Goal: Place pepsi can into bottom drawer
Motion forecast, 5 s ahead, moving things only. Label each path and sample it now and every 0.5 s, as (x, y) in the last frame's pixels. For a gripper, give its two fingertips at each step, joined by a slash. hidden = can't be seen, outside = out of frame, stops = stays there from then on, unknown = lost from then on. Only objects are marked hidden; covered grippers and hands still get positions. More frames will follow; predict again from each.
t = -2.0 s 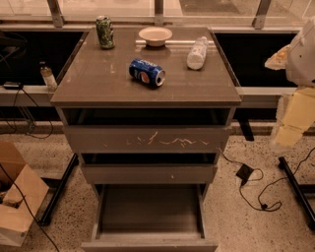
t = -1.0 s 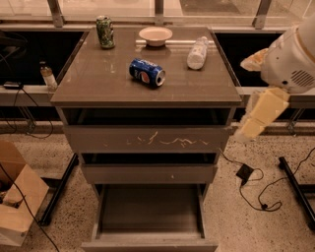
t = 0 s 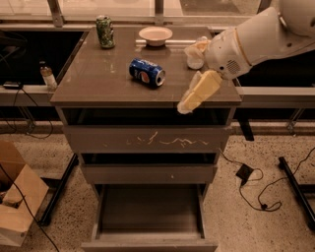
blue pepsi can: (147, 72) (147, 72) (147, 72) (147, 72) (147, 72) (147, 72) (147, 72) (144, 72) (140, 71) (136, 77) (137, 99)
robot gripper: (186, 51)/(182, 110) (177, 44)/(175, 102) (175, 47)/(170, 102) (160, 50)/(151, 98) (149, 50)/(138, 92) (146, 53)/(136, 92) (149, 52)/(138, 91) (144, 56)/(137, 85) (139, 60)/(136, 80) (134, 64)/(134, 86) (131, 83)/(137, 109)

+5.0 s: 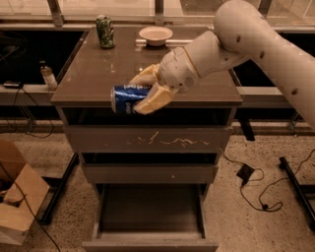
blue pepsi can: (137, 99) (143, 126) (148, 154) (151, 174) (147, 181) (136, 197) (131, 211) (132, 217) (133, 219) (136, 221) (138, 222)
robot gripper: (131, 83)/(137, 109) (138, 111)/(142, 136) (146, 140)/(147, 163) (149, 161)/(149, 183) (146, 167)/(146, 188) (136, 185)/(135, 204) (132, 199)/(129, 216) (133, 207)/(130, 221) (135, 210)/(133, 223) (138, 212)/(136, 223) (141, 213)/(137, 224)

